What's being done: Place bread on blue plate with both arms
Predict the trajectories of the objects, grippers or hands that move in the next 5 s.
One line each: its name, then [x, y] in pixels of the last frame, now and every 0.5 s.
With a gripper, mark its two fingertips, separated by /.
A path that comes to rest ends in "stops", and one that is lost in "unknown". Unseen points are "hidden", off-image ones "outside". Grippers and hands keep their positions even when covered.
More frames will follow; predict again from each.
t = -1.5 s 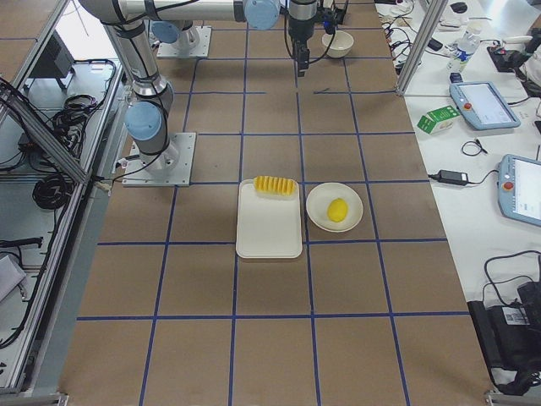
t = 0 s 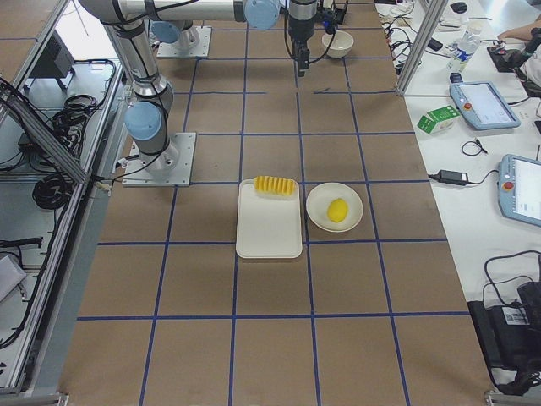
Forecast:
robot's left gripper: outside/[293, 3] outside/[292, 2] outside/[291, 2] outside/[291, 2] outside/[290, 1] outside/[290, 1] outside outside outside outside outside

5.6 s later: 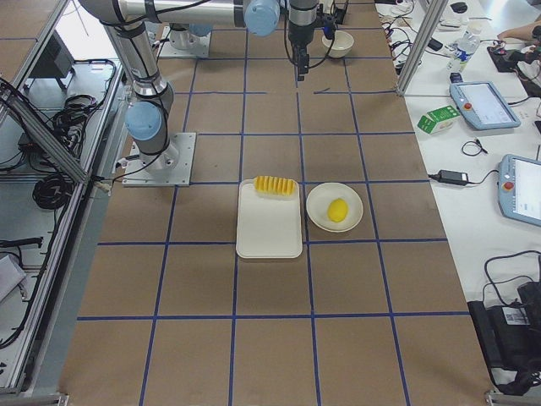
blue plate: hidden hidden hidden hidden hidden hidden hidden hidden [295, 32] [292, 73] [291, 88]
robot's left gripper: outside outside outside outside outside outside outside outside [288, 13]/[288, 13] [291, 59]/[291, 59] [292, 72]/[293, 73]
robot's right gripper: [296, 63]/[300, 80] [296, 63]/[301, 80] [296, 63]/[301, 80] [296, 63]/[301, 80] [296, 63]/[301, 80] [296, 64]/[301, 80] [297, 64]/[301, 81] [298, 66]/[302, 83] [300, 86]/[302, 104] [285, 125]/[285, 145] [276, 158]/[274, 178]

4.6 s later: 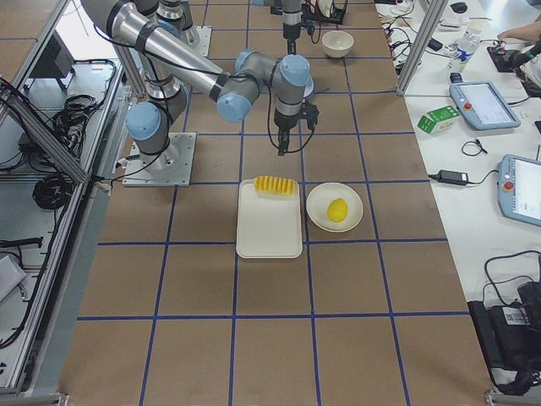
yellow ridged bread: [274, 185] [274, 185] [274, 185] [275, 185] [277, 178] [282, 155] [292, 108] [296, 85] [296, 86] [295, 90] [295, 90]
robot's left gripper: [291, 66]/[291, 66] [293, 70]/[294, 73] [300, 48]/[302, 55] [290, 4]/[292, 14] outside outside outside outside stops
robot's right gripper: [281, 136]/[281, 155] [277, 164]/[274, 184] [280, 172]/[277, 191] [279, 177]/[277, 190] [281, 180]/[280, 184] [285, 158]/[285, 161] [296, 107]/[296, 109] [299, 85]/[299, 86] [298, 82]/[298, 83] [297, 88]/[296, 95] [305, 76]/[303, 90]

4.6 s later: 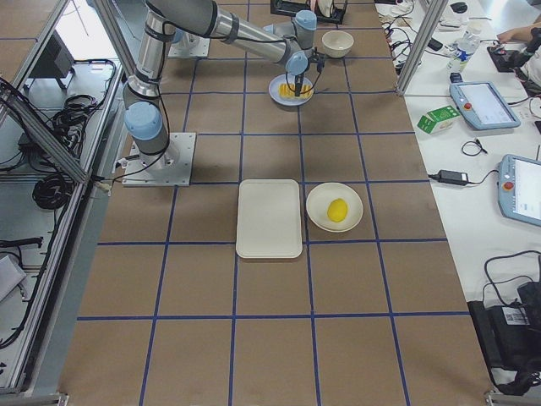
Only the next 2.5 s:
robot's right gripper: [298, 87]/[297, 96] [309, 74]/[307, 87] [307, 59]/[306, 74] stops

